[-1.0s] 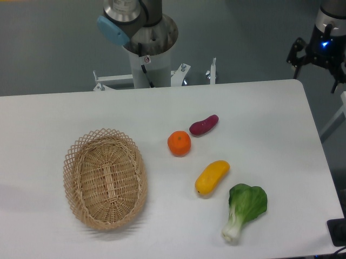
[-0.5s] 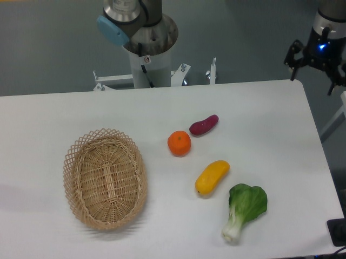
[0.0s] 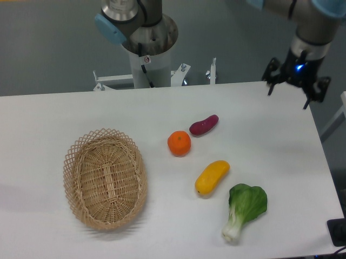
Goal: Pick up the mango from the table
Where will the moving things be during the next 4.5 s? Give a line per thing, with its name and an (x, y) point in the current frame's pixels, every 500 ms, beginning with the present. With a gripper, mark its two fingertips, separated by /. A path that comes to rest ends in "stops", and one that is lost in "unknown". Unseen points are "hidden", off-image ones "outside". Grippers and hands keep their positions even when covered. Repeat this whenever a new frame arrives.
yellow mango: (212, 178) (212, 178) (212, 178) (212, 178) (212, 178) (212, 178) (215, 179) (235, 169) (264, 138) (286, 108)
gripper: (303, 104)/(270, 91) (269, 143)/(239, 132) (241, 169)/(215, 153) (223, 179)/(201, 161) (219, 180)/(197, 163) (217, 184)/(202, 174) (218, 185)/(205, 176) (238, 177)/(223, 169) (270, 144)/(253, 134) (293, 115)/(277, 105)

